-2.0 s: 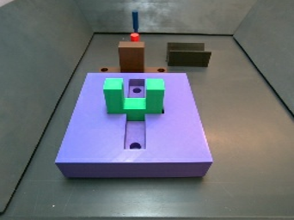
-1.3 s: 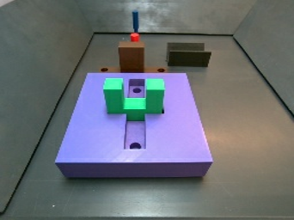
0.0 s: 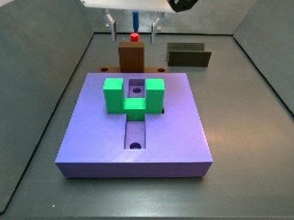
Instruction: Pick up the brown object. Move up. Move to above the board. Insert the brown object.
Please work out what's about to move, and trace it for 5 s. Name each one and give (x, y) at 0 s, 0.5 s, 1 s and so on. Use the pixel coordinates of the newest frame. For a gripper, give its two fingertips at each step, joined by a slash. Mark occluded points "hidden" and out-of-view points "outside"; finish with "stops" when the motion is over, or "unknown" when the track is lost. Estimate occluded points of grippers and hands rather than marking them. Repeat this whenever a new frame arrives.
brown T-shaped block: (132, 62) (132, 62) (132, 62) (133, 62) (134, 60) (134, 60) (131, 57) (130, 29) (128, 0) hidden hidden
gripper: (151, 42)/(115, 40) (149, 49)/(114, 47) (148, 56)/(115, 53) (141, 58)/(121, 56) (141, 56)/(126, 55) (141, 55)/(126, 54) (139, 52)/(124, 51) (139, 31)/(122, 30) outside outside outside

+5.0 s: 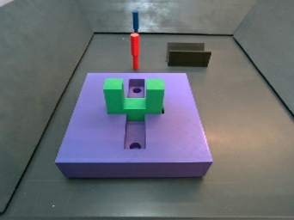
brown T-shaped block: hidden (186, 0) (168, 9) (151, 19) (142, 39) (137, 59) (136, 79) (133, 92) (132, 100) (134, 104) (137, 104)
gripper: outside outside outside outside (138, 9)/outside (135, 31)/(138, 21) (135, 59)/(137, 47) (133, 71)/(135, 59) (132, 82)/(134, 69) (133, 84)/(135, 72) (138, 85)/(139, 73)

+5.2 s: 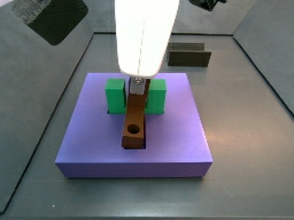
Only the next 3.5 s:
gripper: (137, 85)/(139, 73) (137, 85)/(139, 72) (133, 84)/(135, 72) (131, 84)/(134, 72) (133, 84)/(135, 71) (134, 85)/(135, 72) (134, 85)/(135, 72) (134, 93)/(135, 80)

